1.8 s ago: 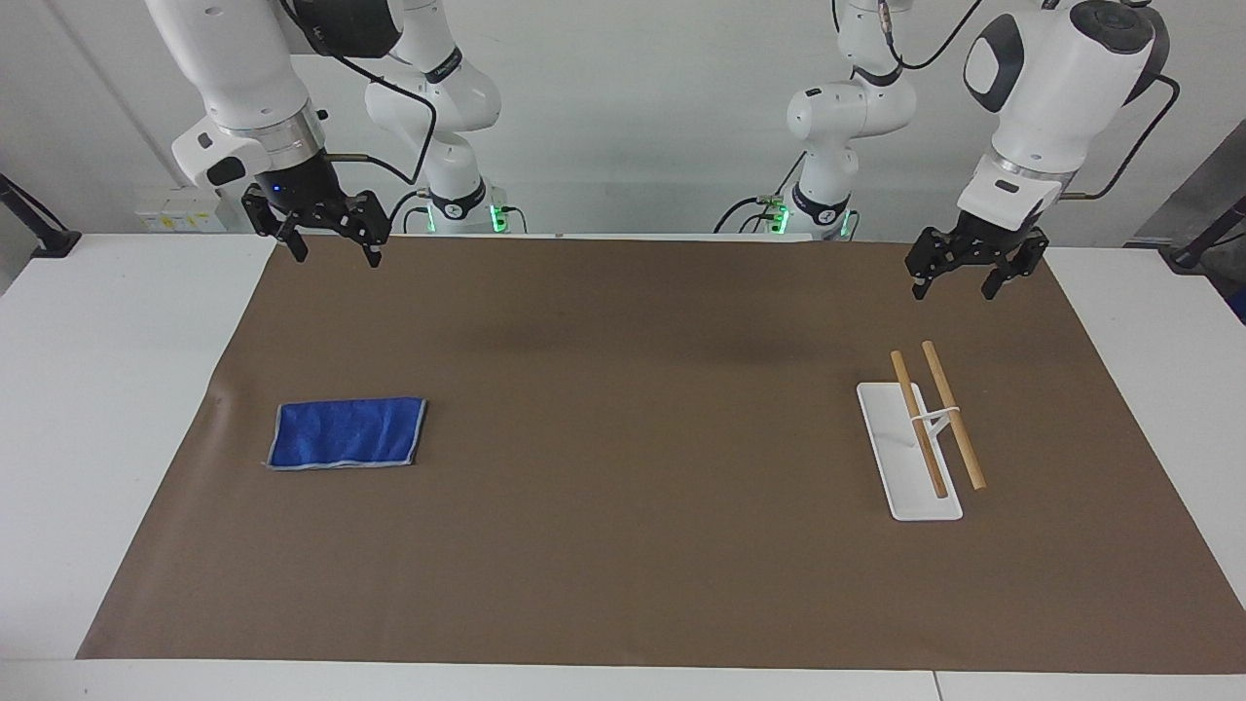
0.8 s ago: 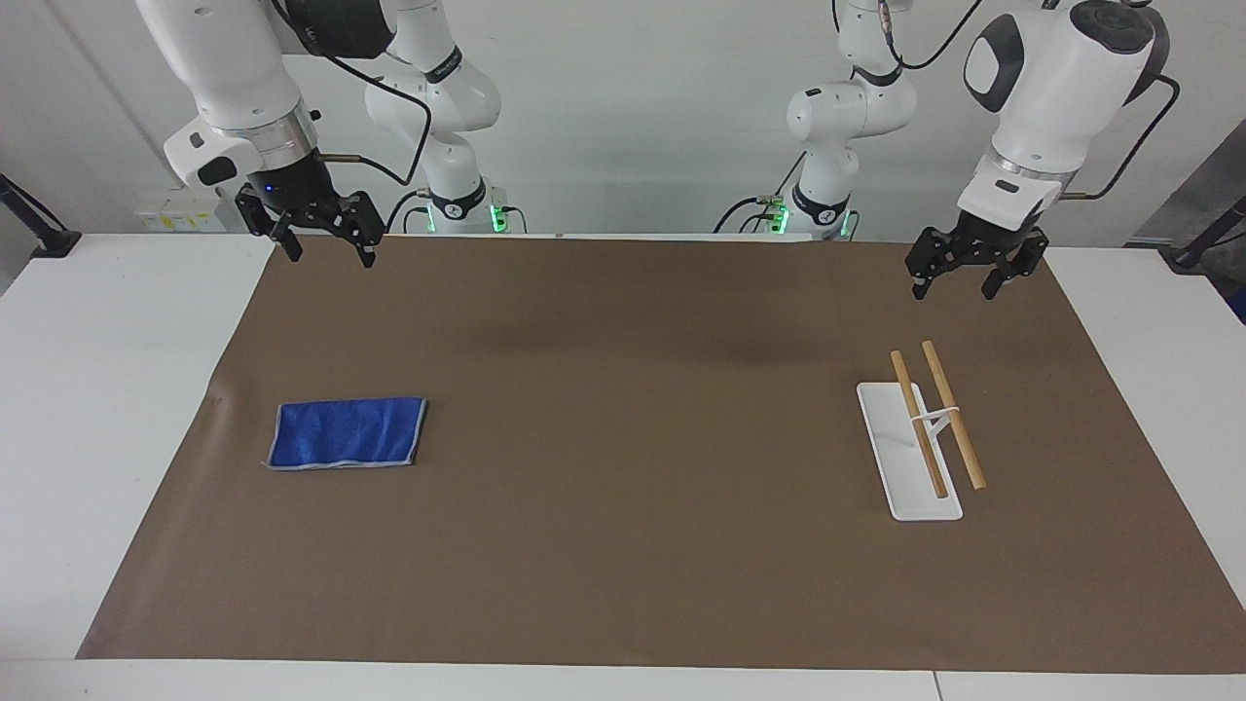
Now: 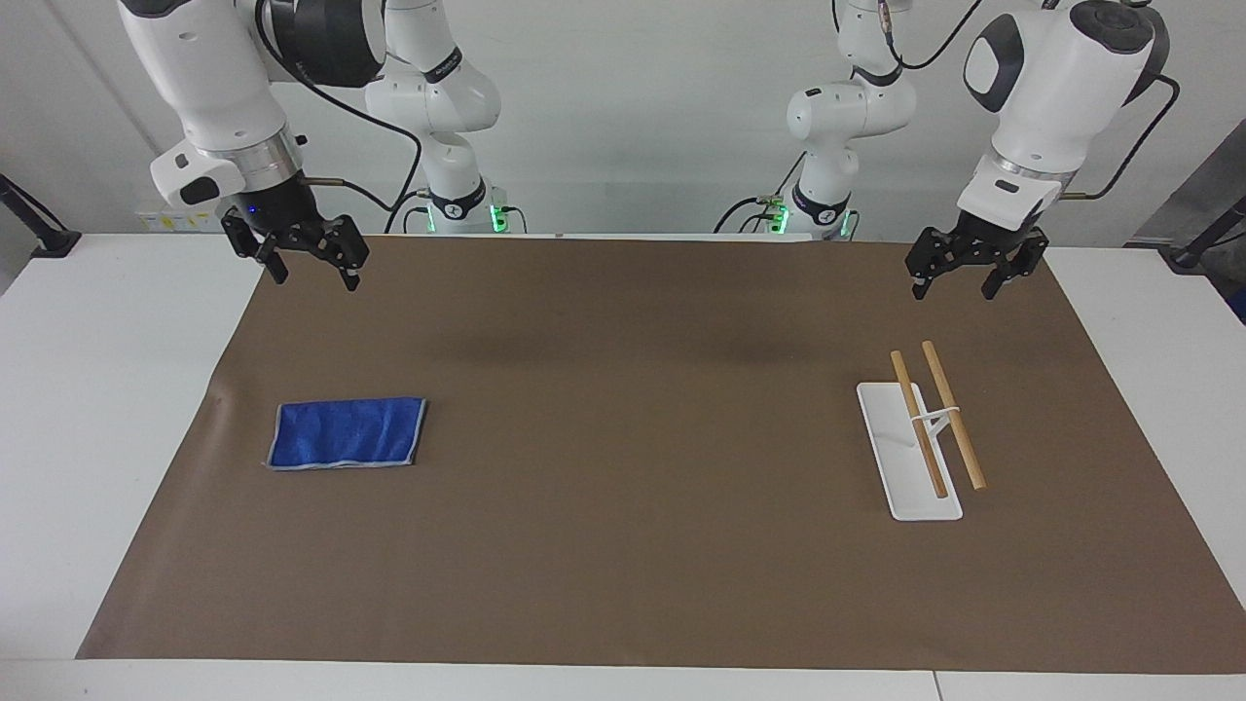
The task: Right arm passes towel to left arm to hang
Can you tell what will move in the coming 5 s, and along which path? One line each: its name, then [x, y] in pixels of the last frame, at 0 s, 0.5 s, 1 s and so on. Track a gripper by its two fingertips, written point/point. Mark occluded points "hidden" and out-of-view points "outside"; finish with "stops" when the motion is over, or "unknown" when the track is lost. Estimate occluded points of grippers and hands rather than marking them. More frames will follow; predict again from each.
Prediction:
blue towel: [349, 432] [349, 432] [349, 432] [349, 432] [349, 432] [349, 432] [351, 435] [352, 436] [367, 444] [427, 444] [492, 434]
robot's right gripper: [283, 278]/[351, 285] [274, 344]/[337, 349] [266, 393]/[325, 396] [288, 428]/[344, 430] [303, 437]/[357, 436] [303, 438]/[357, 436] [313, 440]/[351, 439] [330, 441]/[339, 441] [338, 444]/[347, 444] [402, 442]/[410, 441] [467, 431]/[475, 430]

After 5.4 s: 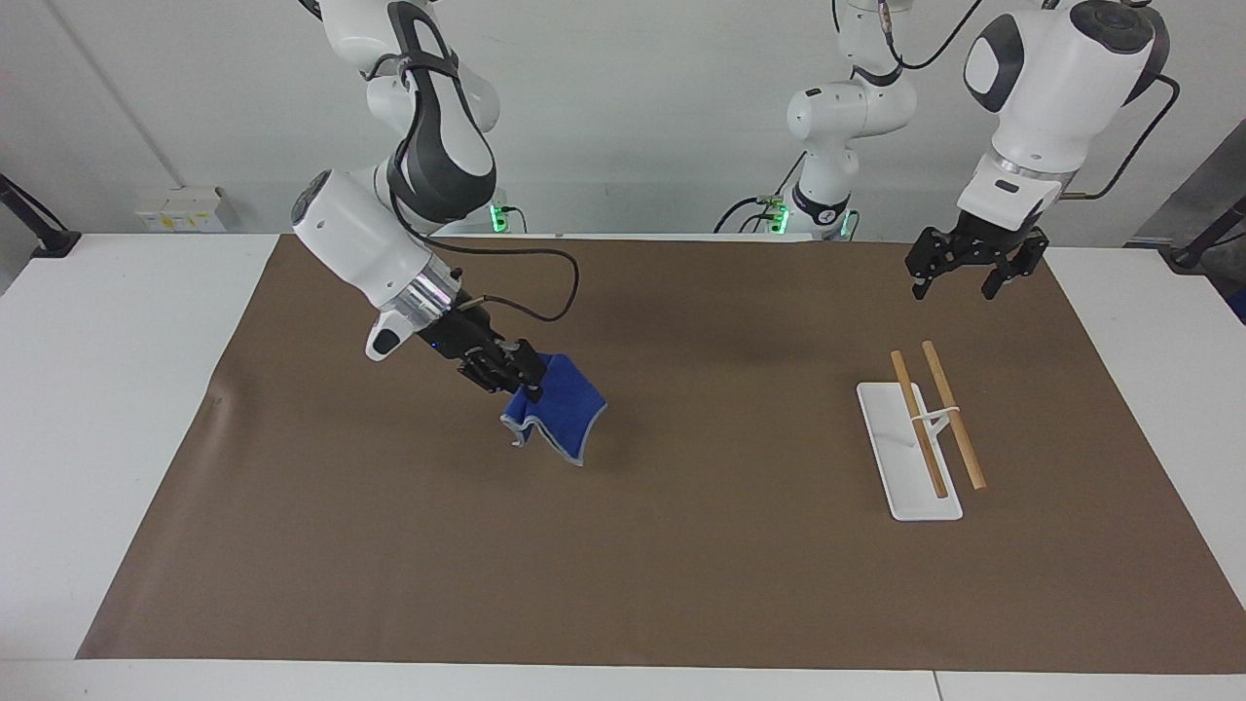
blue towel: [555, 405] [603, 370] [626, 349] [641, 343] [654, 343] [656, 343] [656, 343] [656, 343] [657, 343] [659, 347] [679, 363]
robot's left gripper: [920, 295]/[984, 294] [915, 294]/[980, 293] [883, 296]/[932, 294] [848, 324]/[872, 314] [771, 348]/[775, 331] [719, 361]/[714, 341] [708, 357]/[695, 334] [709, 358]/[692, 338] [687, 359]/[681, 349] [683, 358]/[683, 358] [715, 373]/[715, 373]
robot's right gripper: [533, 401]/[540, 400] [586, 359]/[593, 357] [610, 345]/[617, 341] [618, 340]/[624, 336] [637, 339]/[643, 335] [638, 339]/[644, 335] [638, 339]/[644, 335] [638, 339]/[644, 335] [638, 339]/[644, 335] [638, 339]/[644, 335] [615, 345]/[647, 326]

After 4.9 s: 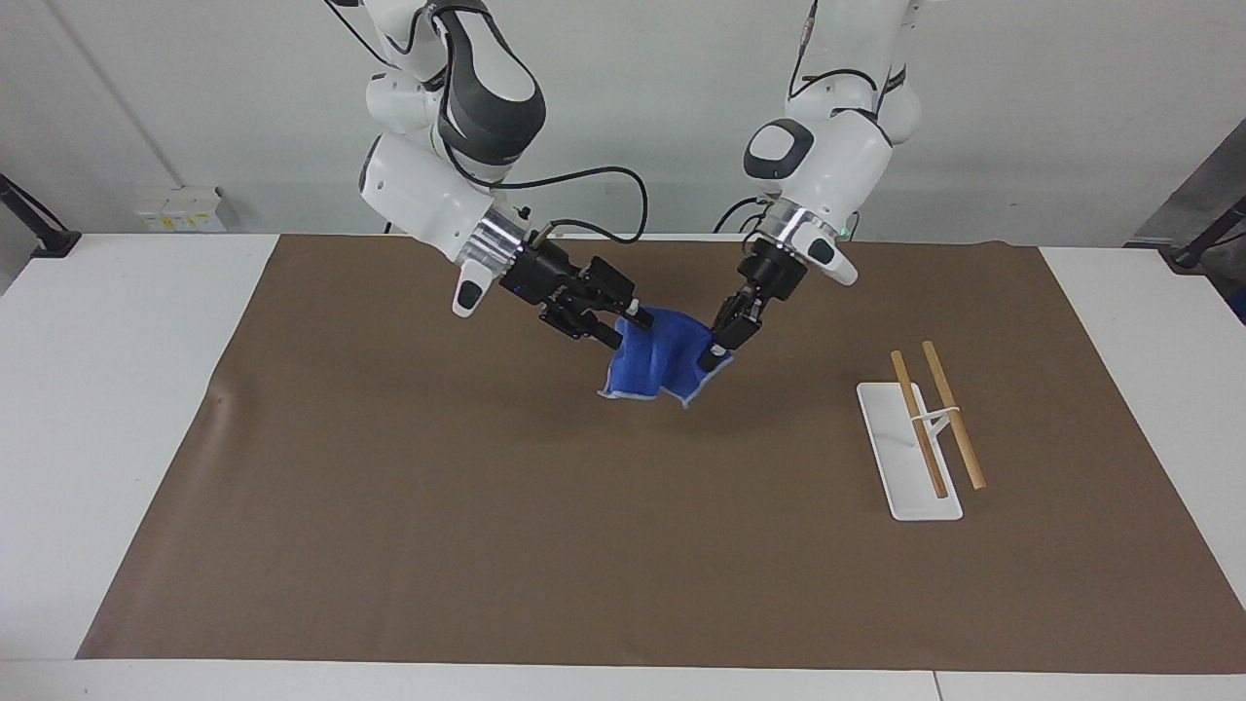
blue towel: [662, 356] [803, 402] [937, 438] [965, 434] [953, 432] [937, 433] stops
robot's left gripper: [705, 369]/[705, 368] [832, 412]/[831, 412] [992, 432]/[991, 431] [1051, 427]/[1050, 427] [1018, 423]/[1017, 422] [1021, 424]/[995, 412] [1046, 422]/[1006, 403] [1097, 389]/[1070, 365] [1035, 326]/[1050, 301] [930, 300]/[972, 286] [958, 294]/[1008, 285]
robot's right gripper: [620, 344]/[648, 327] [581, 359]/[625, 338] [523, 380]/[571, 363] [460, 373]/[515, 361] [407, 340]/[469, 334] [381, 341]/[444, 338] [326, 315]/[392, 315] [297, 290]/[366, 291] [272, 262]/[343, 265] [275, 255]/[346, 263] [288, 253]/[355, 260]

